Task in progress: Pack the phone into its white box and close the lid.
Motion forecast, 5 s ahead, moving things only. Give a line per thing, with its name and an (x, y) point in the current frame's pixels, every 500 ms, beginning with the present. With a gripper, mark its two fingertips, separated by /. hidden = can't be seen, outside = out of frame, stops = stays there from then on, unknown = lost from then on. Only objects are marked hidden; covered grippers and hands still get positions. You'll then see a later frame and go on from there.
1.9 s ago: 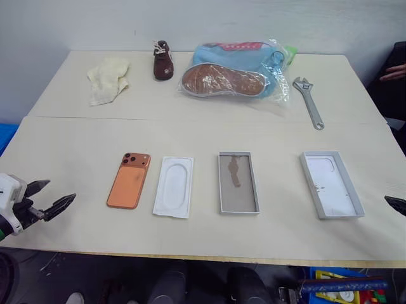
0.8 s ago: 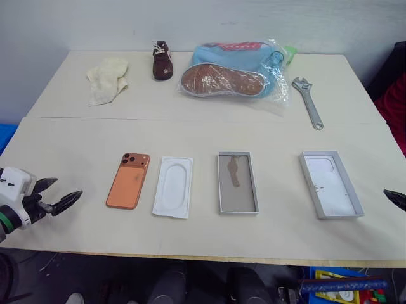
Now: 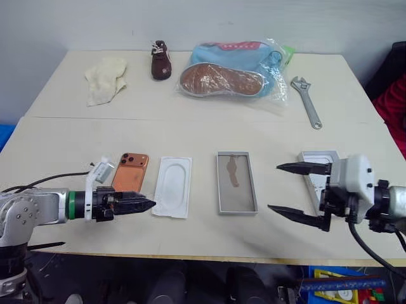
white insert tray: (173, 187) (173, 187) (177, 186) (184, 184) (188, 179) (190, 177) (196, 171) (190, 174) (173, 185) (204, 189) (227, 186)
white box base with grey interior: (236, 183) (238, 183) (240, 184) (241, 184) (239, 183) (239, 183) (241, 183) (238, 183) (236, 183) (238, 189) (240, 193)
left gripper: (156, 203)/(147, 198) (162, 206)/(154, 203) (170, 200)/(163, 199) (173, 198)/(168, 199) (174, 197)/(167, 200) (186, 193)/(178, 197) (194, 187)/(189, 191) (182, 191)/(179, 193) (160, 201)/(156, 202) (189, 204)/(185, 204) (212, 200)/(208, 200)
right gripper: (276, 167)/(267, 206) (259, 172)/(254, 212) (259, 173)/(253, 212) (261, 174)/(255, 213) (261, 179)/(255, 217) (258, 181)/(253, 220) (258, 183)/(252, 222) (251, 192)/(247, 220) (236, 208)/(235, 216) (236, 220)/(237, 224) (250, 214)/(251, 241)

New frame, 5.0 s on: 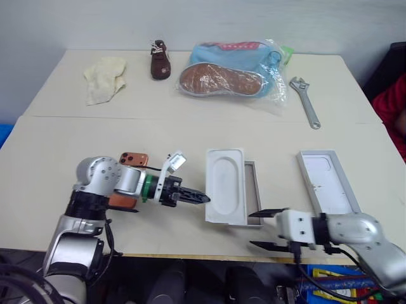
white insert tray: (226, 186) (238, 188) (243, 192) (244, 194) (242, 196) (238, 196) (233, 193) stops
white box base with grey interior: (240, 193) (240, 193) (240, 193) (239, 193) (238, 193) (237, 193) (232, 192) stops
orange phone: (128, 181) (126, 181) (125, 181) (125, 181) (125, 181) (124, 182) (120, 183) stops
white box lid with phone picture: (329, 183) (326, 183) (325, 182) (325, 182) (326, 183) (326, 181) (321, 177) stops
left gripper: (211, 199)/(207, 200) (224, 200)/(220, 201) (230, 203)/(226, 203) (235, 199)/(227, 200) (220, 198)/(213, 184) (204, 200)/(201, 171) (202, 201)/(200, 171) (202, 204)/(200, 174) (203, 207)/(201, 177) stops
right gripper: (248, 215)/(249, 242) (278, 200)/(271, 234) (289, 193)/(279, 229) (286, 189)/(275, 226) (262, 183)/(253, 211) (238, 178)/(235, 189) (229, 165)/(229, 169) (231, 179)/(231, 182) (239, 195)/(239, 197) (242, 206)/(242, 208) (234, 190)/(234, 192)

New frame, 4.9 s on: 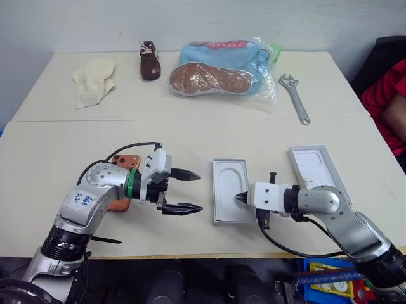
white insert tray: (232, 191) (230, 191) (230, 184) (227, 184) (224, 183) (229, 185) (229, 187) (227, 188) (227, 188) (229, 189) (231, 189)
white box base with grey interior: (232, 191) (230, 191) (230, 184) (227, 184) (224, 183) (229, 185) (229, 187) (227, 188) (227, 188) (229, 189) (231, 189)
orange phone: (119, 183) (118, 183) (118, 183) (116, 184) (114, 184) (133, 182) (149, 179) (156, 176) (161, 176) (190, 176) (219, 177)
white box lid with phone picture: (320, 176) (317, 175) (317, 175) (314, 175) (311, 174) (317, 178) (317, 180) (315, 180) (313, 180) (317, 181) (321, 182)
left gripper: (204, 208)/(201, 179) (202, 208)/(199, 178) (202, 207)/(199, 178) (161, 202)/(155, 187) (119, 197)/(110, 197) (133, 191)/(123, 195) (152, 184)/(141, 188) (163, 180)/(154, 183) (169, 184)/(163, 187) (199, 188)/(192, 190) (228, 191)/(221, 194)
right gripper: (235, 196)/(235, 198) (226, 168)/(226, 170) (223, 170)/(223, 172) (200, 181)/(200, 183) (177, 191)/(177, 194) (174, 187)/(174, 189) (173, 182)/(173, 185) (169, 183)/(169, 185) (177, 182)/(177, 187) (218, 178)/(213, 195) (258, 174)/(250, 204)

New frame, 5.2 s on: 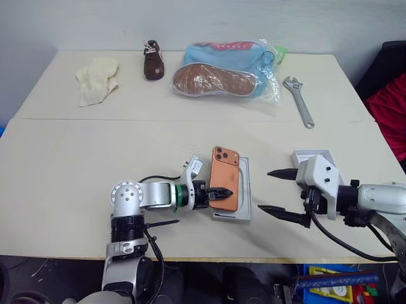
white box base with grey interior: (232, 189) (233, 191) (231, 191) (232, 191) (232, 191) (231, 191) (229, 191) (227, 190) (224, 189) stops
orange phone: (225, 179) (230, 187) (227, 191) (232, 189) (239, 186) (235, 187) (230, 188) (227, 189) (224, 188) stops
white box lid with phone picture: (322, 182) (323, 182) (320, 181) (320, 181) (320, 181) (319, 180) (317, 178) (312, 176) (266, 170) (192, 177) (174, 176)
left gripper: (233, 193)/(226, 196) (244, 199)/(235, 201) (245, 210)/(236, 209) (241, 210)/(231, 204) (238, 207)/(231, 198) (215, 200)/(212, 181) (192, 193)/(192, 165) (185, 194)/(187, 161) (184, 198)/(183, 167) (178, 200)/(176, 168) (166, 182)/(165, 179)
right gripper: (267, 174)/(258, 206) (267, 175)/(256, 207) (266, 175)/(254, 206) (265, 177)/(253, 207) (265, 177)/(252, 207) (280, 178)/(266, 197) (295, 178)/(280, 188) (298, 182)/(294, 184) (259, 178)/(255, 178) (192, 181)/(187, 179) (175, 179)/(169, 175)

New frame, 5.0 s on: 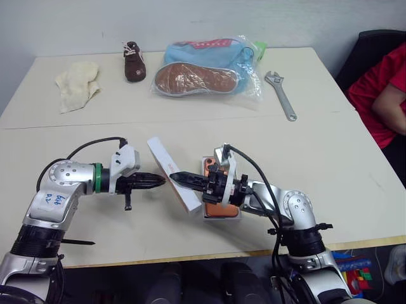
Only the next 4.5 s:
white box base with grey interior: (222, 189) (227, 189) (228, 189) (233, 189) (237, 191) (238, 188) (240, 186) (237, 182) (234, 179) (232, 175)
white box lid with phone picture: (174, 176) (188, 181) (210, 182) (233, 189) (236, 188) (238, 184) (240, 184) (237, 180) (234, 176) (232, 172)
left gripper: (166, 182)/(165, 179) (179, 183)/(178, 181) (201, 174)/(200, 171) (219, 164)/(219, 161) (216, 178)/(216, 175) (216, 177)/(215, 175) (214, 171)/(214, 168) (212, 171)/(212, 167) (209, 171)/(209, 166) (187, 181)/(187, 169)
right gripper: (175, 179)/(169, 175) (188, 184)/(183, 181) (211, 191)/(206, 186) (256, 206)/(247, 223) (247, 222)/(244, 229) (245, 221)/(245, 223) (251, 214)/(250, 217) (248, 203)/(247, 206) (245, 193)/(244, 196) (254, 185)/(250, 194)

